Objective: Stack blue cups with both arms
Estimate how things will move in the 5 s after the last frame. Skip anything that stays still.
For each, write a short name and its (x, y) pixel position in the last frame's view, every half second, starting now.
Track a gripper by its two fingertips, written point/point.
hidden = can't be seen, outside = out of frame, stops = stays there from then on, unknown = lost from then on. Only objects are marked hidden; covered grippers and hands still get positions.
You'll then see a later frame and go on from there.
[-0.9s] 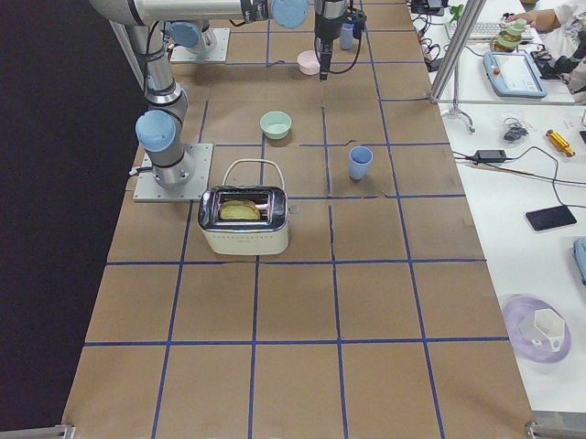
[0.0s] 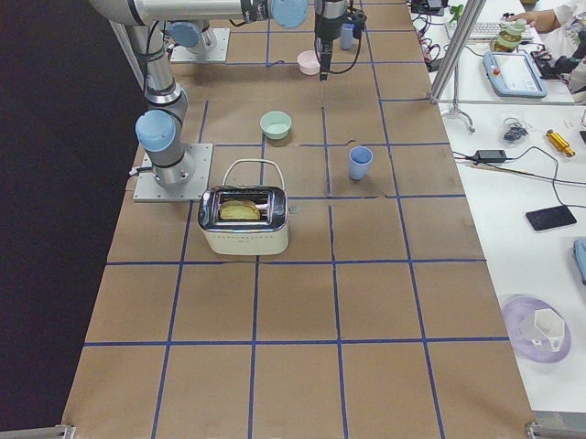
blue cup: (360, 163) (360, 163) (360, 163) (360, 163) (360, 163) (360, 163) (360, 163) (360, 161) (359, 151) (352, 125) (348, 109)
blue cup: (347, 36) (347, 36) hidden hidden hidden hidden hidden (355, 38) (362, 56) (354, 77) (349, 90)
right gripper: (323, 80)/(323, 75) (325, 80)/(325, 74) (336, 96)/(337, 91) (356, 126)/(358, 120) (373, 153)/(376, 147) (369, 160)/(371, 155) (365, 168)/(366, 163) (362, 172)/(362, 167) (362, 159)/(362, 154) (355, 130)/(355, 125) (351, 112)/(351, 108)
left gripper: outside outside outside outside (345, 28)/(347, 24) (348, 31)/(349, 27) (350, 34)/(351, 31) (354, 41)/(355, 37) (363, 56)/(364, 51) outside outside

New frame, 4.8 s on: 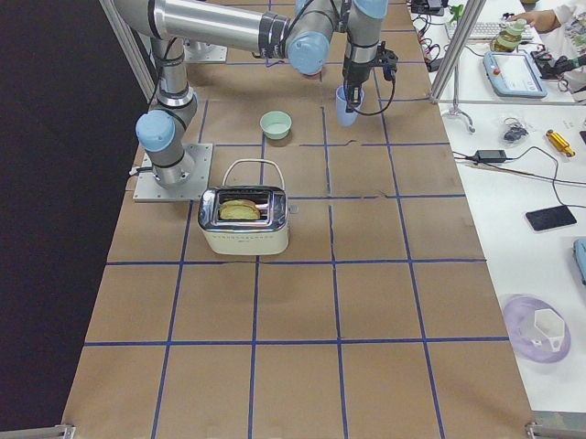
blue cup: (348, 110) (348, 109) (347, 108) (351, 91) (355, 71) (360, 52) (355, 64) (352, 72) (350, 79) stops
right gripper: (351, 112)/(351, 108) (351, 112)/(351, 107) (351, 111)/(351, 106) (353, 94)/(353, 89) (356, 74)/(356, 70) (359, 55)/(359, 52) (355, 68)/(355, 63) (356, 75)/(356, 70) (360, 79)/(361, 74) (349, 81)/(350, 75) (335, 83)/(336, 77)

